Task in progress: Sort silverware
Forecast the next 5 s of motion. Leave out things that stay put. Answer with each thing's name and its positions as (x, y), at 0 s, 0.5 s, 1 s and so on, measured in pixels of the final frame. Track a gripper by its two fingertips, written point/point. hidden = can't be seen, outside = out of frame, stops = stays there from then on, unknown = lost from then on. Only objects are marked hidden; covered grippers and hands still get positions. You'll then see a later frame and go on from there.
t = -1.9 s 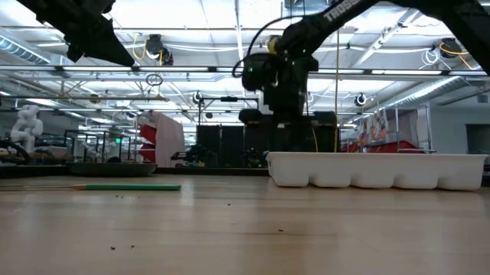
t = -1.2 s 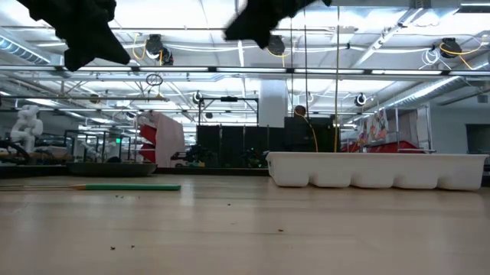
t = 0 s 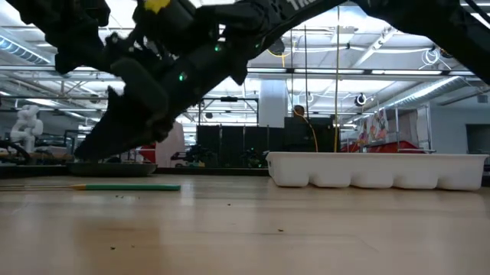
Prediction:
green-handled fork: (89, 187) (89, 187) (111, 175) (132, 162) (165, 151) (208, 136) (255, 95) (298, 58) (300, 89) (292, 126) hidden
robot's right gripper: (79, 147)/(90, 151) (85, 196)/(97, 196) (105, 219)/(106, 218) (129, 178)/(129, 178) (161, 150)/(161, 150) (207, 130)/(207, 130) (249, 106)/(249, 106) (300, 51)/(300, 51) (300, 89)/(300, 89) (287, 124)/(287, 124) (283, 159)/(283, 159)

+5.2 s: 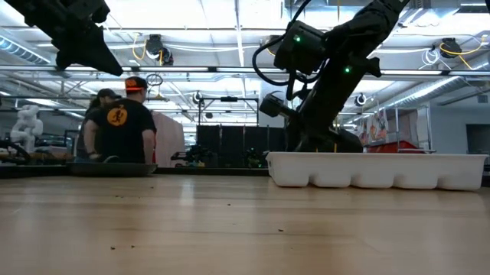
robot's left gripper: (122, 75)/(123, 73) (122, 74)/(123, 73) (122, 74)/(123, 73) (144, 31)/(144, 28) outside outside (103, 25)/(103, 22) (116, 32)/(115, 29) (125, 67)/(124, 64) (108, 34)/(106, 30) (97, 50)/(94, 46)
robot's right gripper: (284, 161)/(285, 161) (285, 162)/(286, 162) (282, 160)/(289, 163) (272, 20)/(275, 28) outside outside (405, 11)/(400, 20) (405, 26)/(398, 35) (404, 38)/(396, 46) (403, 47)/(396, 54) (403, 49)/(396, 57)

